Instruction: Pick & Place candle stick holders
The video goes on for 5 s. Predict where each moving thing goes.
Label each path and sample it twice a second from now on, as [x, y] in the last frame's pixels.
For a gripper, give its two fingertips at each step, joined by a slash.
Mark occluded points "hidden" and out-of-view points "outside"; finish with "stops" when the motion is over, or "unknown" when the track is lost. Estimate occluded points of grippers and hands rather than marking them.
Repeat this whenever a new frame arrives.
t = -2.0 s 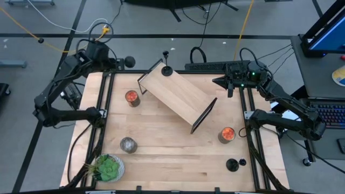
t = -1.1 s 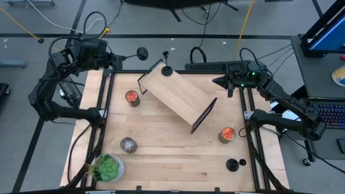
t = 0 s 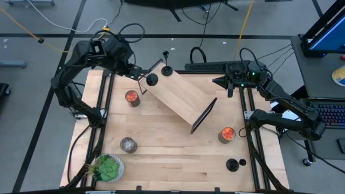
robot's left gripper: [136, 73]/[137, 73] [141, 73]/[141, 73] [141, 71]/[142, 71] [141, 70]/[142, 70] [141, 70]/[142, 70] [141, 71]/[142, 71] [140, 70]/[141, 70] [142, 68]/[143, 68] [143, 69]/[144, 70] [145, 69]/[146, 70] [147, 67]/[148, 67]

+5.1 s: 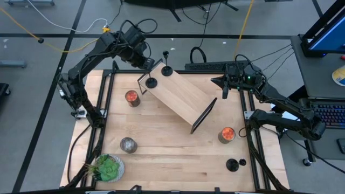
robot's left gripper: [147, 67]/[148, 67] [146, 60]/[147, 60] [143, 60]/[144, 61] [128, 58]/[129, 59] [134, 75]/[135, 76] [138, 92]/[139, 92] [138, 101]/[138, 102] [137, 103]/[138, 103] stops
robot's right gripper: [211, 79]/[211, 79] [211, 79]/[211, 79] [211, 79]/[211, 79] [212, 82]/[212, 82] [215, 95]/[215, 95] [216, 110]/[216, 110] [217, 124]/[217, 124] [229, 144]/[229, 144] [248, 159]/[248, 159] [248, 157]/[249, 156] [247, 162]/[250, 158]

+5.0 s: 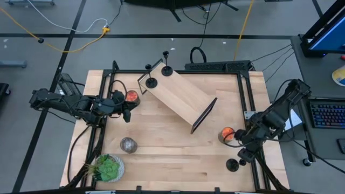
black candlestick holder: [236, 164] [236, 164] [236, 164] [236, 164] [236, 164] [233, 162] [221, 159] [208, 156] [197, 153] [185, 153] [181, 151]
robot's left gripper: [137, 104]/[138, 105] [137, 104]/[138, 105] [137, 104]/[138, 105] [137, 104]/[138, 105] [137, 104]/[138, 105] [138, 105]/[138, 106] [142, 107]/[142, 108] [148, 110]/[148, 111] [159, 123]/[159, 124] [169, 137]/[168, 142] [182, 141]/[181, 148]
robot's right gripper: [247, 162]/[250, 158] [246, 162]/[249, 158] [244, 162]/[248, 158] [241, 163]/[245, 159] [241, 162]/[245, 159] [241, 159]/[242, 159] [234, 157]/[234, 157] [223, 153]/[223, 153] [206, 148]/[206, 148] [195, 149]/[195, 148] [192, 143]/[192, 143]

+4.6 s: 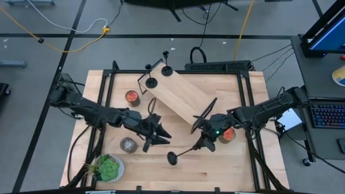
robot's left gripper: [172, 138]/[170, 143] [184, 142]/[184, 148] [192, 149]/[192, 156] [192, 149]/[192, 155] [190, 143]/[191, 149] [191, 141]/[192, 147] [192, 143]/[193, 149] [192, 143]/[193, 148] [192, 145]/[192, 145] stops
robot's right gripper: [195, 147]/[195, 147] [192, 144]/[192, 144] [194, 146]/[194, 146] [193, 146]/[193, 146] [195, 147]/[195, 147] [194, 147]/[194, 147] [193, 144]/[193, 144] [191, 141]/[191, 141] [191, 141]/[191, 141] [190, 140]/[190, 140] [191, 141]/[189, 138]

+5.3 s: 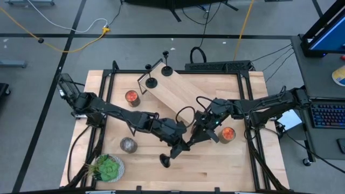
black candlestick holder: [176, 153] [173, 154] [174, 127] [180, 98] [183, 88] [179, 91] [178, 94] [180, 83] [180, 77] [176, 77] [172, 77]
robot's left gripper: [190, 148]/[190, 149] [185, 148]/[186, 149] [182, 116]/[183, 117] [184, 84]/[185, 84] [188, 76]/[189, 76] [182, 81]/[183, 81] [179, 81]/[180, 81] [184, 65]/[185, 65] [184, 67]/[185, 67] [179, 66]/[180, 66] [173, 67]/[174, 68]
robot's right gripper: [193, 143]/[191, 140] [199, 142]/[196, 139] [211, 133]/[210, 132] [217, 129]/[217, 129] [220, 119]/[220, 119] [236, 125]/[236, 125] [233, 130]/[233, 130] [233, 127]/[233, 127] [222, 119]/[222, 119] stops

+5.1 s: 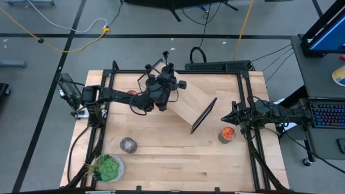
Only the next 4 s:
robot's left gripper: [172, 67]/[173, 67] [170, 67]/[171, 67] [169, 65]/[170, 65] [169, 66]/[170, 66] [166, 68]/[169, 68] [166, 71]/[169, 71] [166, 75]/[170, 75] [174, 91]/[177, 92] [168, 105]/[171, 106]

